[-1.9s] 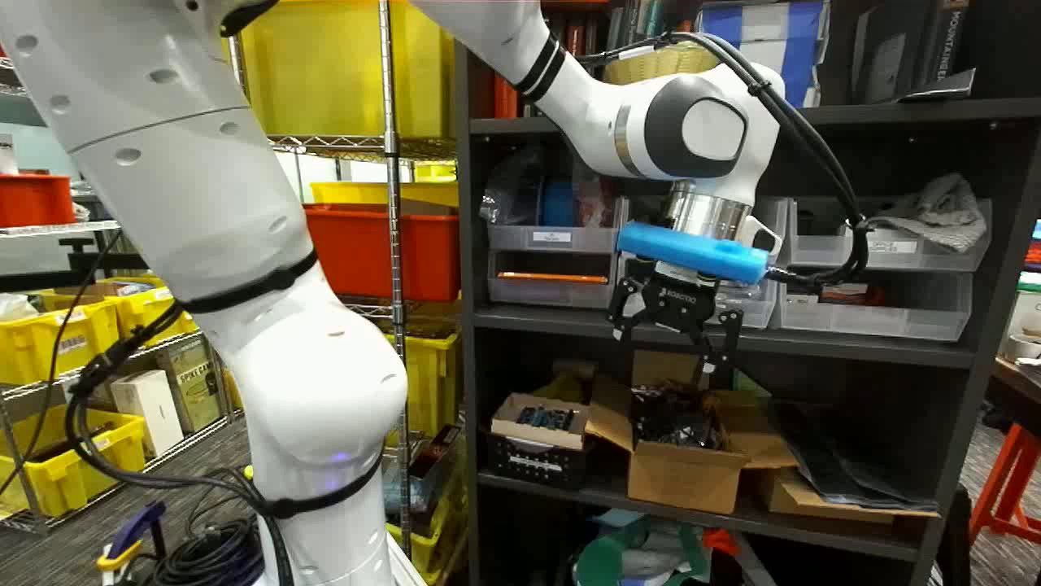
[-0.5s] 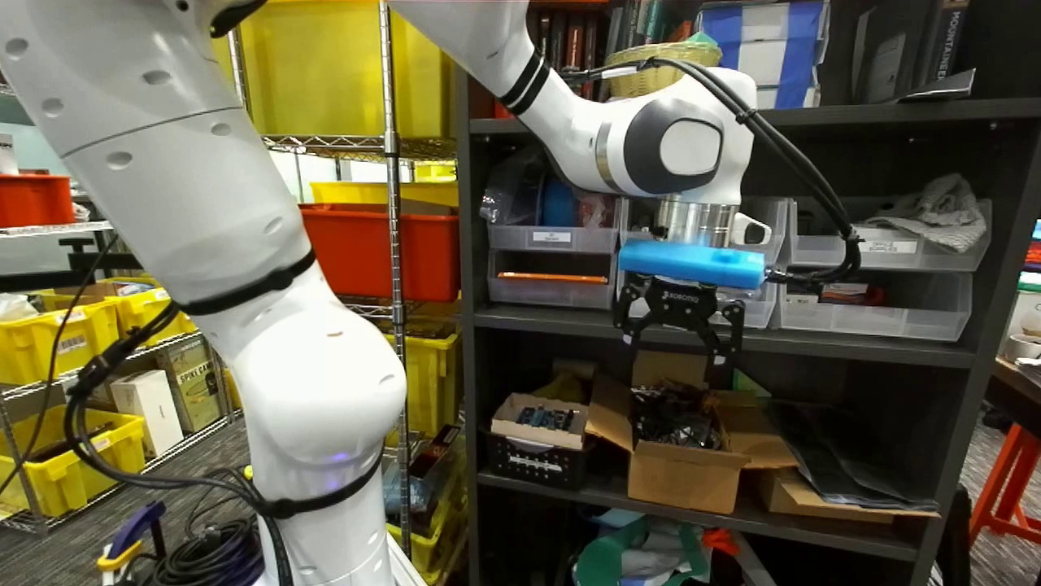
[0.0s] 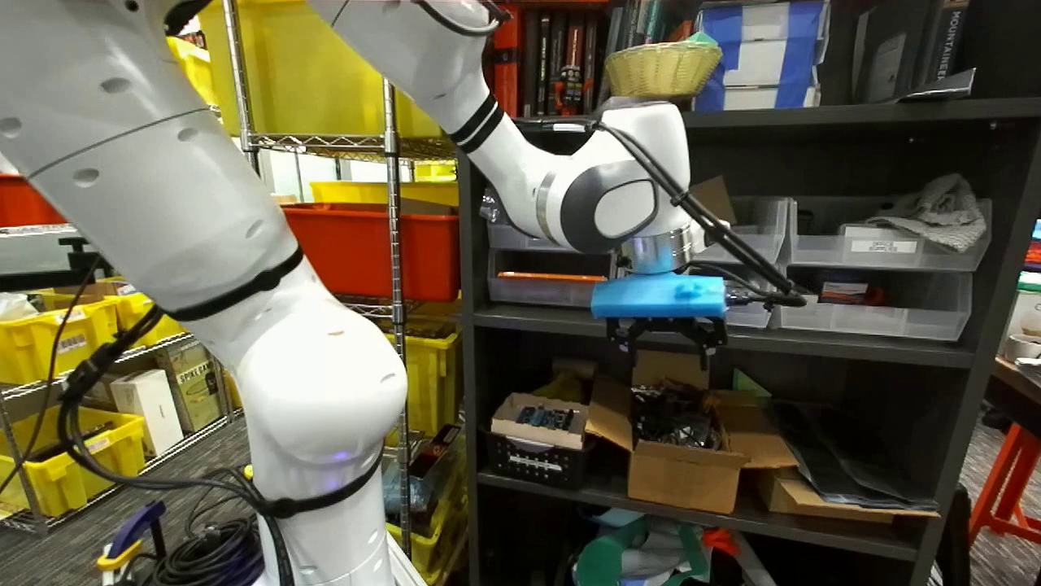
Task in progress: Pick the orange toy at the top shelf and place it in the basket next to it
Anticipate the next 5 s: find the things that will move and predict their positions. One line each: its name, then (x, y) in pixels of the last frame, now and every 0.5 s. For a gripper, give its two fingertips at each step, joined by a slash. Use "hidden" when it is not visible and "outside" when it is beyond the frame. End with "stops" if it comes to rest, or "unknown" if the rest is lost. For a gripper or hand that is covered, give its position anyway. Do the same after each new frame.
gripper: (701, 369)/(637, 366) (699, 289)/(643, 300) (675, 212)/(626, 231) (672, 213)/(624, 233) (652, 254)/(604, 271) (609, 229)/(568, 253) (578, 181)/(542, 214) (555, 116)/(520, 157) (565, 103)/(526, 144) (541, 126)/(497, 154) (493, 114)/(445, 126)

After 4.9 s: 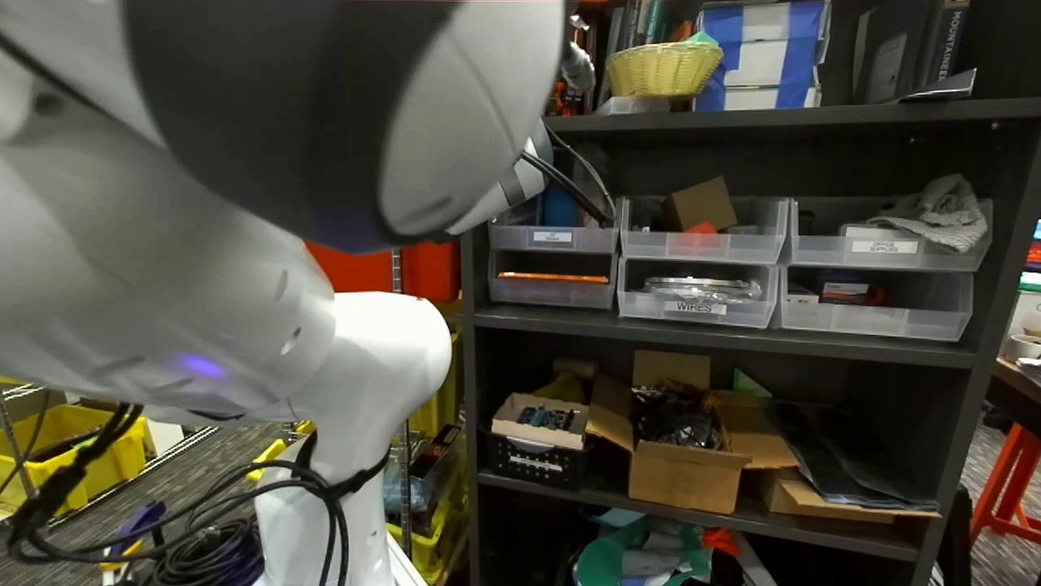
gripper: (496, 120)/(449, 133) (506, 40)/(450, 44) (504, 33)/(447, 37) (506, 32)/(449, 36) outside outside outside/(469, 4) (527, 6)/(467, 14) (516, 26)/(458, 34) (515, 16)/(459, 34) (503, 19)/(450, 41)

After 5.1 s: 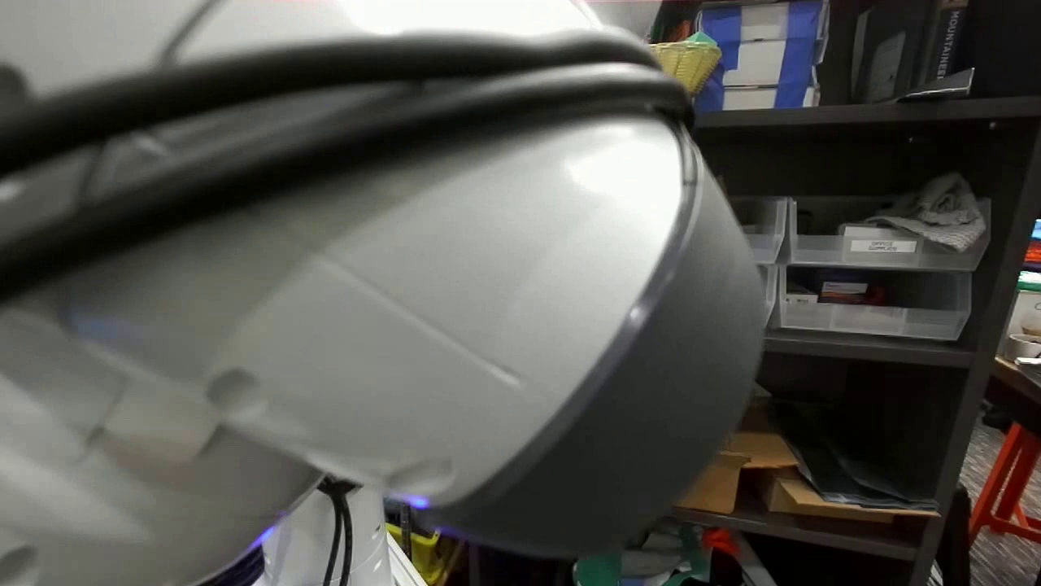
gripper: (502, 19)/(449, 42) outside/(438, 29) outside/(422, 41) outside/(434, 16) outside/(449, 46) outside/(452, 48) outside/(468, 44) outside/(476, 47) (466, 36)/(506, 68) (498, 70)/(542, 82) (511, 78)/(557, 72)

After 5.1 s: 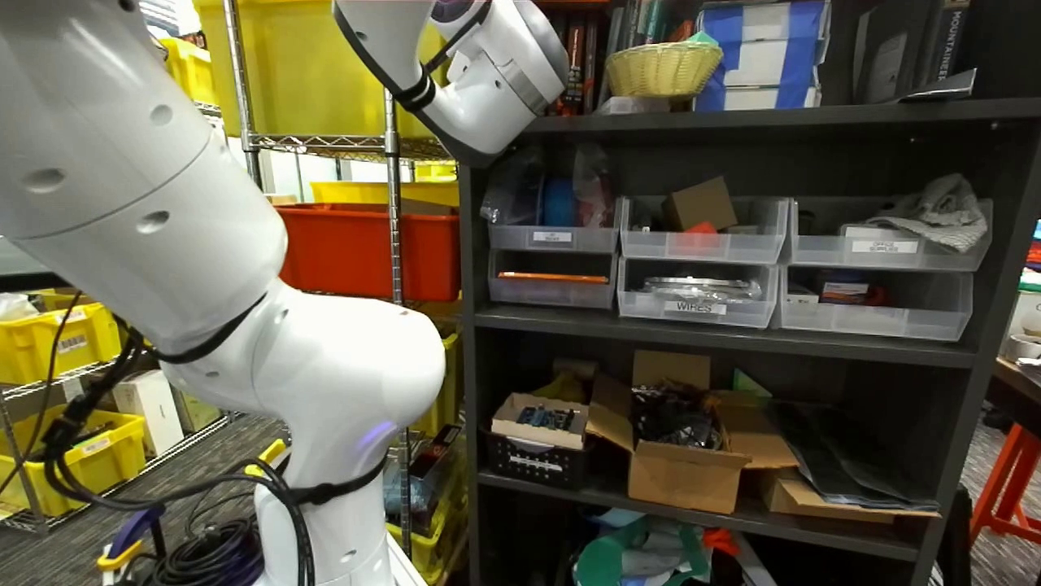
gripper: (511, 80)/(557, 74) (510, 80)/(557, 74) (525, 68)/(571, 55) (529, 110)/(572, 97) (529, 112)/(571, 97) (534, 106)/(577, 93) (539, 101)/(581, 89) (550, 85)/(593, 73) (558, 91)/(601, 78) (566, 97)/(599, 87) (562, 95)/(595, 85)

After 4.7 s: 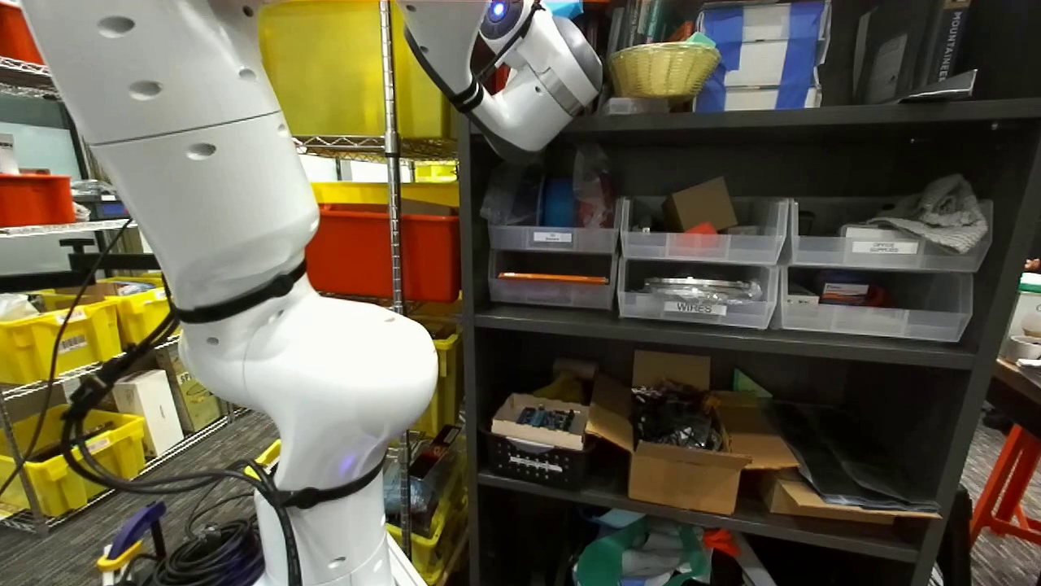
orange toy: hidden hidden hidden hidden hidden (590, 9) (588, 23) (593, 39) (599, 47) hidden hidden
woven wicker basket: (664, 68) (664, 68) (664, 68) (664, 68) (664, 68) (664, 68) (664, 68) (664, 68) (664, 68) (648, 67) (642, 68)
gripper: (566, 97)/(599, 87) (550, 91)/(583, 81) (527, 44)/(563, 31) (540, 4)/outside outside outside (587, 11)/outside (593, 32)/outside (599, 35)/(633, 7) (579, 39)/(614, 17) (573, 32)/(608, 12)

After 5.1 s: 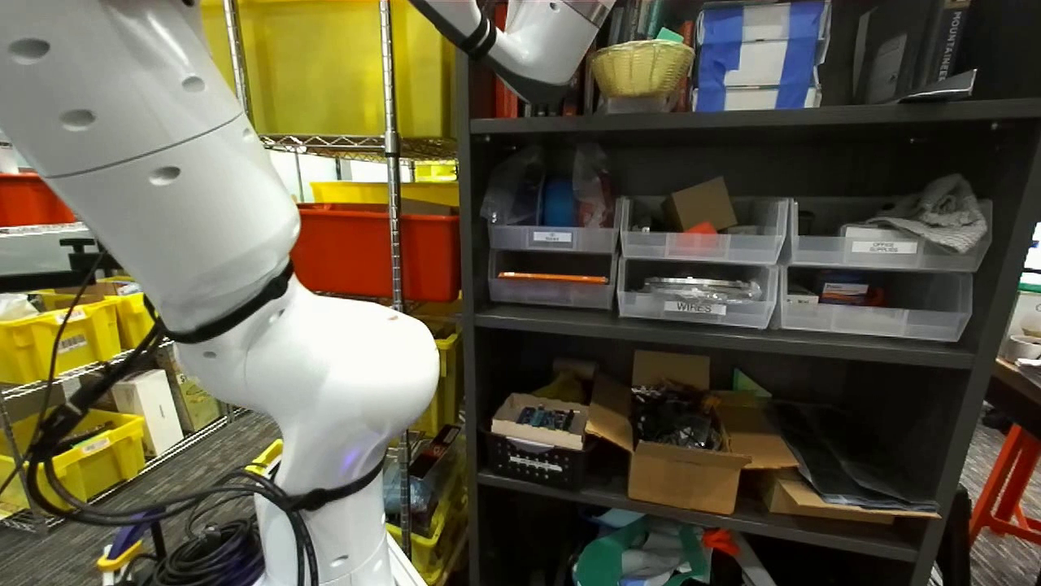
orange toy: hidden hidden hidden hidden (629, 5) (637, 14) (642, 24) (644, 25) (639, 23) (635, 26) (632, 31)
gripper: (574, 22)/(611, 2) outside outside outside outside outside (644, 6)/outside (638, 17)/outside (628, 19)/outside (626, 5)/outside outside

